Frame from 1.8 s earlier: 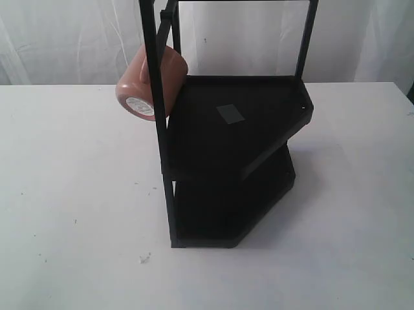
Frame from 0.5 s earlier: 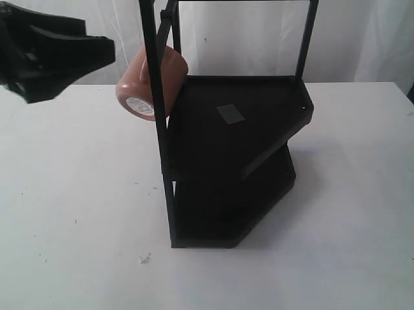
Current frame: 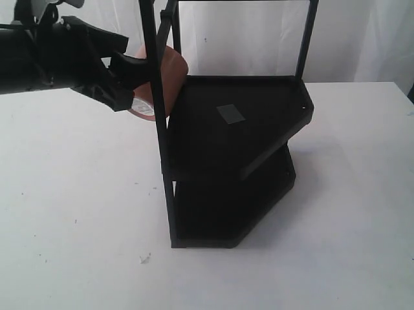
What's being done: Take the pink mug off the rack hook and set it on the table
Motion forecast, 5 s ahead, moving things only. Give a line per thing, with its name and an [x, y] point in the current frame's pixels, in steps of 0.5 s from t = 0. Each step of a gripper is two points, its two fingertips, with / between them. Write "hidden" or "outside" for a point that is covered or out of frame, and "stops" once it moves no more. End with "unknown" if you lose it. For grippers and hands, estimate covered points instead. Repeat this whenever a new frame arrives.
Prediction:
pink mug: [152, 83] [152, 83] [154, 81] [155, 80] [156, 79] [158, 79] [157, 80] [156, 80] [158, 78] [148, 70] [129, 70]
black tiered rack: [226, 134] [226, 134] [226, 134] [226, 134] [226, 134] [226, 134] [226, 134] [226, 134] [226, 134] [220, 133] [213, 132]
robot's left gripper: [127, 46]/[161, 68] [133, 41]/[169, 64] [138, 54]/[172, 75] [138, 39]/[172, 59] [143, 49]/[175, 69] [155, 51]/[171, 61] [156, 51]/[170, 58] [145, 48]/[173, 61] [146, 54]/[167, 65] [157, 55]/[167, 60] [134, 35]/[145, 40]

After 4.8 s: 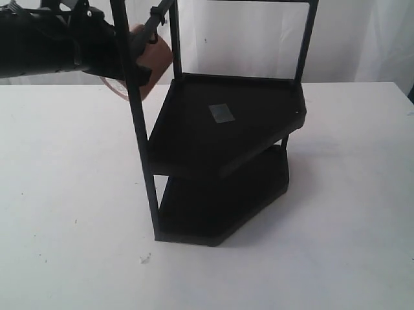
pink mug: [137, 63] [117, 81] [97, 98] [97, 139] [98, 165] [100, 137] [104, 144] [88, 153] [72, 161] [73, 159] [75, 158]
robot's left gripper: [139, 41]/[150, 46] [116, 35]/[128, 40] [94, 70]/[105, 75] [79, 128]/[87, 132] [83, 144]/[91, 147] [98, 115]/[105, 117] [112, 139]/[118, 140] [106, 169]/[111, 170] [98, 171]/[112, 175] [93, 169]/[111, 174] [92, 177]/[110, 181]

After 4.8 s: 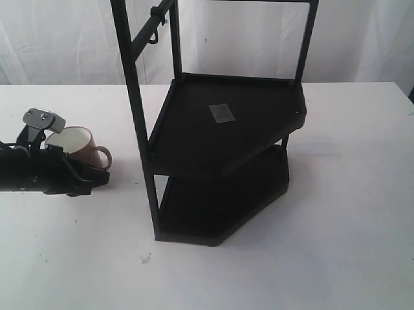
robot's left gripper: [93, 175]/[110, 179] [90, 178]/[108, 182] [76, 152]/[93, 156] [42, 135]/[44, 135] outside outside outside outside outside outside outside

